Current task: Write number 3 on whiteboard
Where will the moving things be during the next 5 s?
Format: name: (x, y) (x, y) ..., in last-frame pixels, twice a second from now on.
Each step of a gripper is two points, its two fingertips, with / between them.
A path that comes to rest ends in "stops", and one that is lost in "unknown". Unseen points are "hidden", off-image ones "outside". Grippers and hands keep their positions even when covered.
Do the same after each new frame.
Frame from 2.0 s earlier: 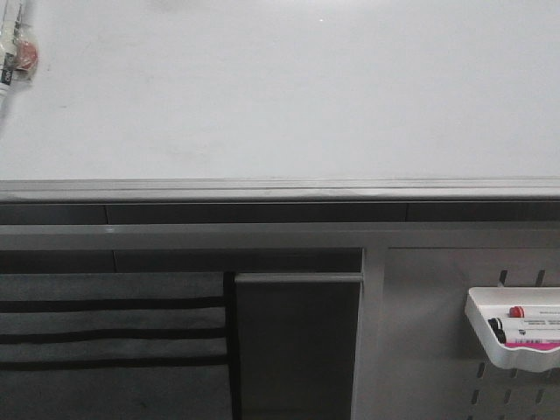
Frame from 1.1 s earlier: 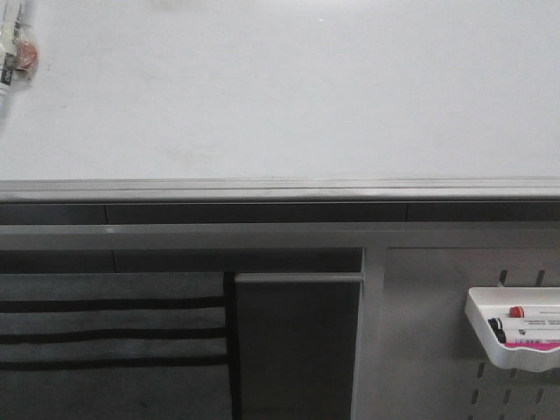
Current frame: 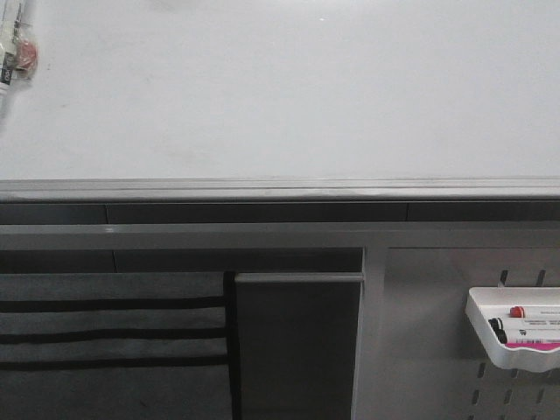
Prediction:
black marker with taped red magnet: (10, 45) (10, 45) (10, 45) (10, 45) (10, 45) (10, 45) (10, 45) (67, 43) (163, 39) (202, 39) (203, 36)
left gripper: outside outside outside outside outside (32, 83)/(23, 45) (32, 56)/(18, 73) (70, 63)/(58, 76) (133, 92)/(130, 62) (160, 104)/(159, 61) (159, 102)/(158, 60)
right gripper: outside outside outside outside (482, 50)/(538, 58) (480, 54)/(536, 61) (480, 54)/(536, 62) (484, 62)/(532, 68) (490, 75)/(526, 77) outside (257, 19)/(295, 0)

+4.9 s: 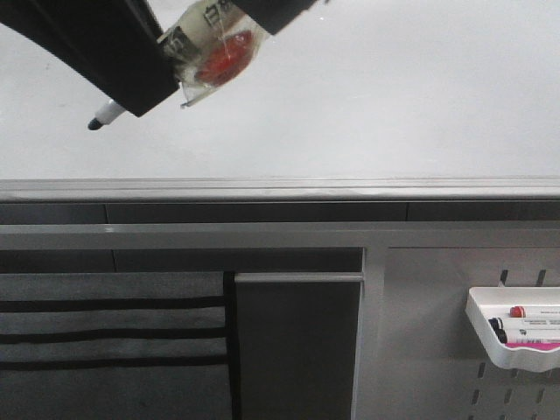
black marker with taped red magnet: (203, 36) (204, 36) (204, 35) (251, 18) (389, 19) (474, 19) (332, 6) (303, 20) (307, 46) (290, 78) (280, 87)
right gripper: (256, 18)/(302, 0) (258, 21)/(267, 0) (258, 21)/(266, 0) outside outside (541, 14)/(553, 10) outside (336, 8)/(320, 5) (337, 38)/(319, 29) (319, 74)/(299, 64) (315, 83)/(300, 75)

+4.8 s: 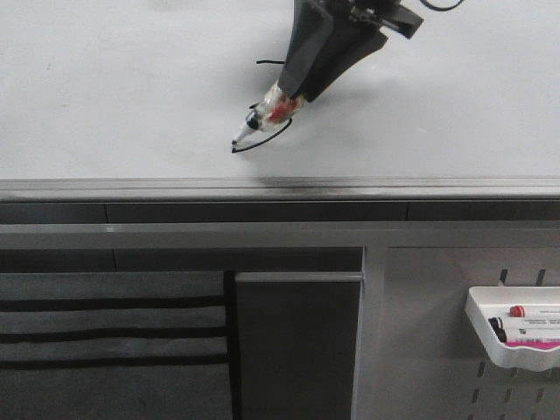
black marker with taped red magnet: (277, 99) (285, 69) (293, 39) (300, 15) (302, 13) (212, 18) (76, 32) (54, 45) (52, 49) stops
left gripper: outside outside outside (260, 91)/(251, 43) (261, 85)/(253, 40) (186, 77)/(176, 41) (82, 73)/(63, 65) (75, 77)/(53, 96) outside outside outside
right gripper: (304, 96)/(285, 87) (330, 64)/(321, 56) (356, 31)/(357, 25) (377, 6)/(386, 0) (381, 8)/(392, 0) outside outside outside outside outside outside

